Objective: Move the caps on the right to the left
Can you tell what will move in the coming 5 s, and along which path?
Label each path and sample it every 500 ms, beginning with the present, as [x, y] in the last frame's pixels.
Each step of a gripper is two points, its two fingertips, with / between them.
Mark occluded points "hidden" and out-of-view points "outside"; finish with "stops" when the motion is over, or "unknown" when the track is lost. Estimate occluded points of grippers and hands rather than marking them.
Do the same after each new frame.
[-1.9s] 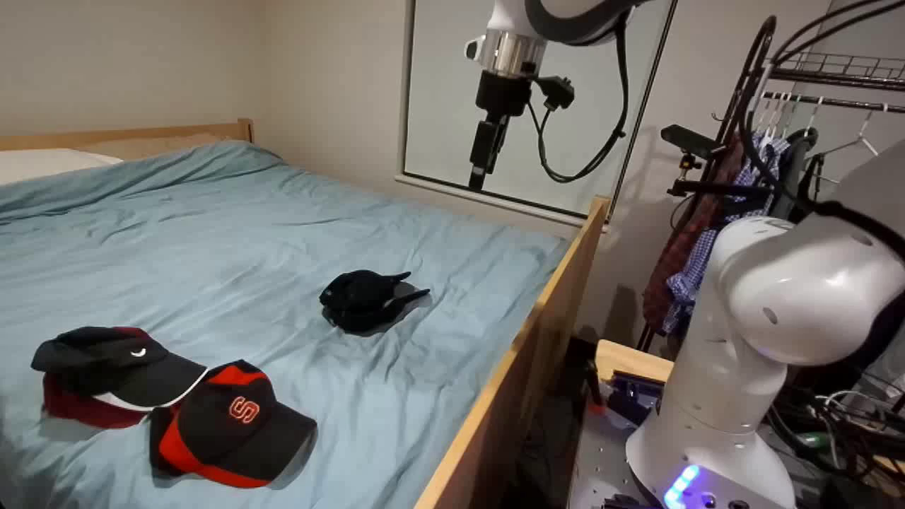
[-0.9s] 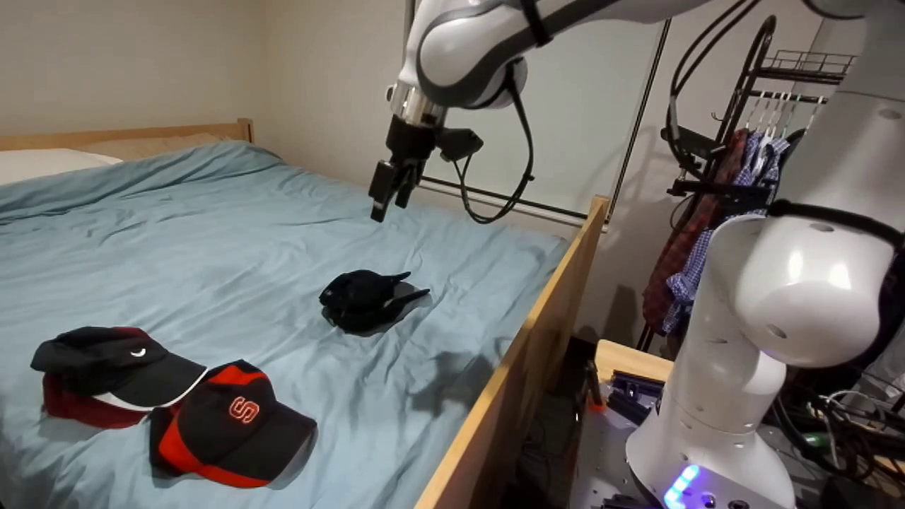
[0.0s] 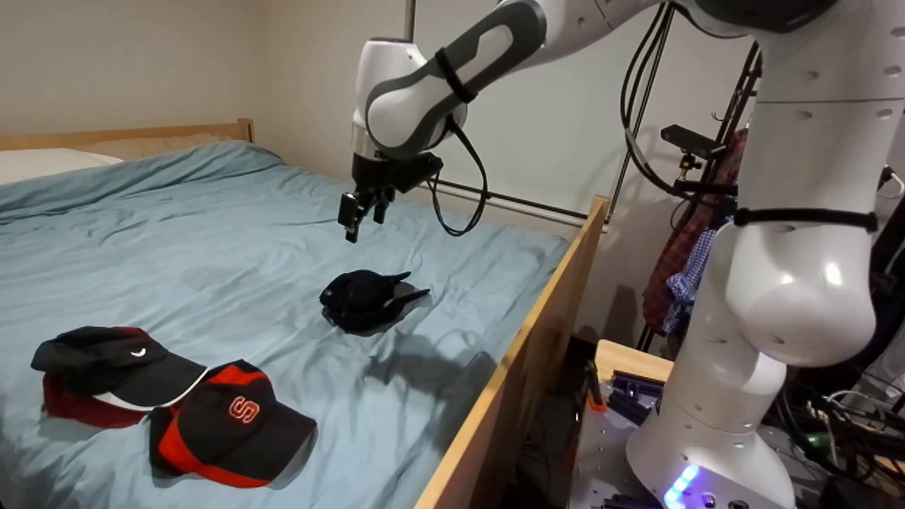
black cap with red S logo: [362, 291] [362, 291] [362, 292] [362, 293] [358, 293] [353, 293] [348, 293] [358, 296] [368, 300] [401, 306] [441, 320]
gripper: [378, 223]/[352, 240] [372, 261]/[349, 282] [358, 278]/[336, 300] [356, 288]/[339, 306] [350, 293]/[343, 301] [345, 293]/[344, 294] [307, 278]/[306, 279] [294, 224]/[293, 224] [336, 233]/[336, 233] [418, 232]/[419, 230] [435, 256]/[435, 254]

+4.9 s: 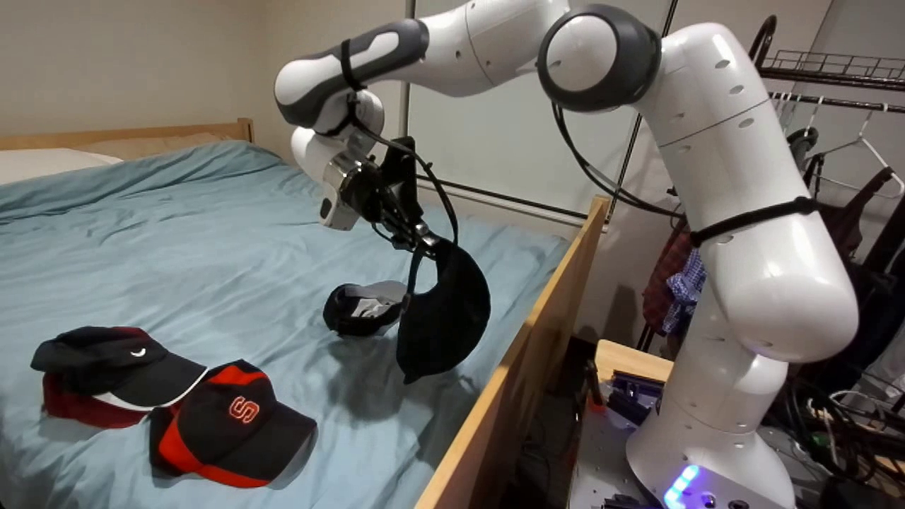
black cap with red S logo: [444, 314] [419, 357] [380, 363] [343, 357] [317, 347] [309, 340] [307, 348] stops
gripper: [438, 248]/[438, 246] [410, 307]/[410, 305] [360, 339]/[360, 338] [299, 330]/[299, 330] [265, 302]/[264, 302] [278, 281]/[277, 281] [275, 265]/[269, 268] [285, 218]/[270, 227] [347, 202]/[329, 214] [371, 255]/[354, 266] [375, 286]/[354, 298]

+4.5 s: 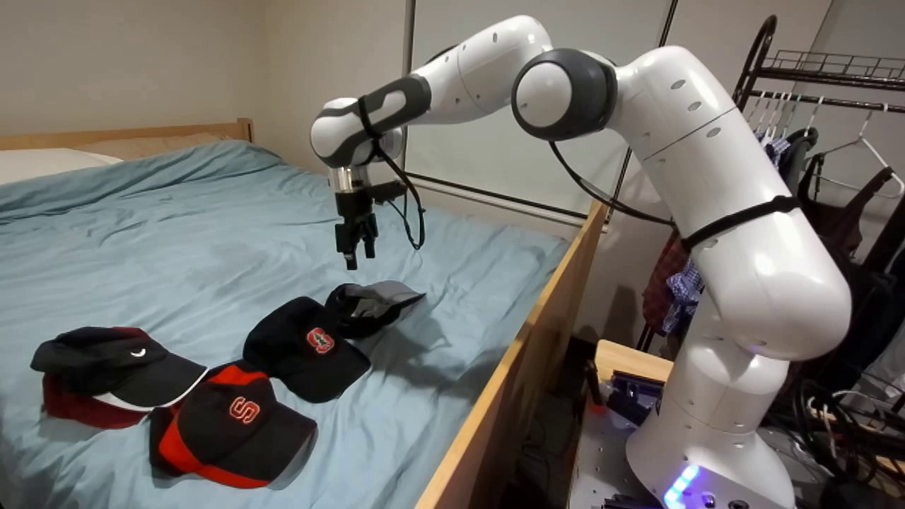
gripper: [371, 258]/[354, 269] [376, 288]/[354, 300] [376, 304]/[353, 318] [372, 315]/[350, 327] [362, 318]/[352, 323] [359, 318]/[358, 318] [350, 286]/[349, 287] [362, 260]/[355, 263] [382, 288]/[363, 301] [383, 310]/[360, 328] [380, 322]/[361, 338]

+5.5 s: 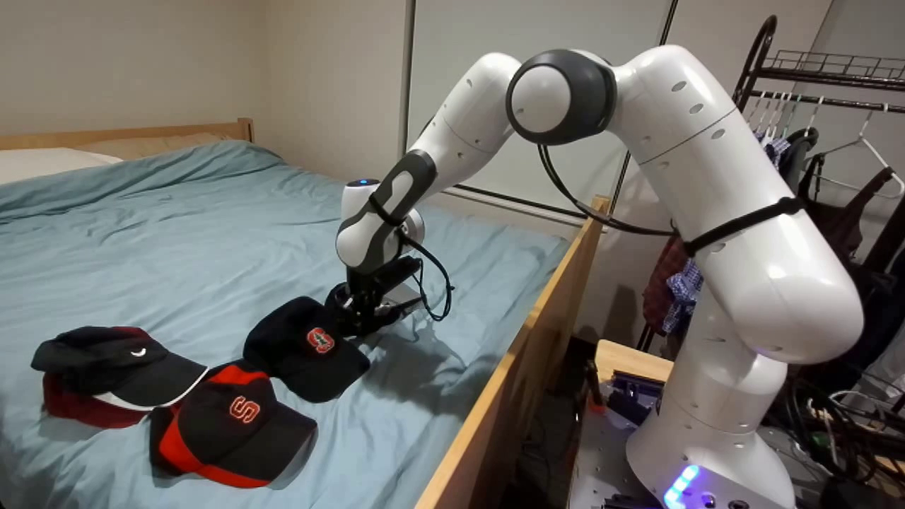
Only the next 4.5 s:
black cap with white emblem: [371, 310] [364, 307] [356, 286] [340, 287] [321, 336] [307, 355] [305, 337] stops
gripper: [369, 325]/[361, 331] [359, 316]/[358, 316] [341, 266]/[340, 266] [338, 249]/[338, 249] [319, 300]/[319, 300] [297, 325]/[296, 325] [303, 293]/[302, 294] [335, 285]/[326, 287] [343, 254]/[321, 262] [363, 200]/[340, 206]

